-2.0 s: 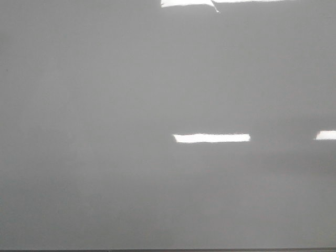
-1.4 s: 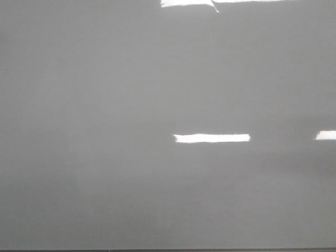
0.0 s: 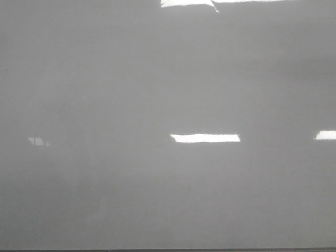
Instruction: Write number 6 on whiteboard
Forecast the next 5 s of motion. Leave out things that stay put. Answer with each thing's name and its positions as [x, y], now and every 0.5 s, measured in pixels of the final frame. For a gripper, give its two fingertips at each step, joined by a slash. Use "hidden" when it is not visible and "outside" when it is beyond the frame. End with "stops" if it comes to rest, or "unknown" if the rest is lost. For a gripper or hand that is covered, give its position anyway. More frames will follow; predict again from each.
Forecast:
whiteboard marker with red magnet: hidden hidden hidden hidden hidden hidden hidden hidden [1, 5] [85, 46] [163, 71]
left gripper: outside outside outside outside outside outside outside outside outside [62, 94]/[74, 80] [128, 125]/[142, 112]

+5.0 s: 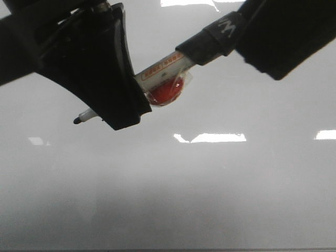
whiteboard marker with red magnet: [163, 71] [165, 69] [215, 47] [265, 24] [302, 11] [282, 36] [263, 61] [252, 60] [246, 41] [257, 49] [270, 61]
left gripper: [128, 125]/[142, 112] [132, 124]/[146, 110] outside outside outside outside outside outside outside outside [236, 110]/[253, 88]
right gripper: [268, 74]/[243, 51] [213, 75]/[187, 51] outside outside outside outside [277, 80]/[271, 68] [267, 75]/[261, 63] [291, 60]/[273, 44] [313, 64]/[294, 42] [327, 69]/[312, 42]

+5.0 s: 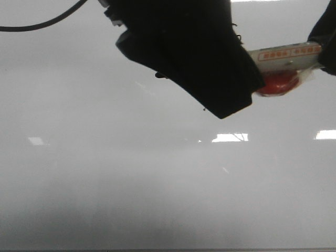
whiteboard marker with red magnet: [270, 61] [205, 43] [140, 26] hidden hidden hidden hidden hidden hidden hidden hidden
left gripper: [236, 110]/[254, 88] [175, 84]/[189, 67] [113, 58]/[123, 45] outside outside outside [2, 79]/[3, 58] outside outside outside outside

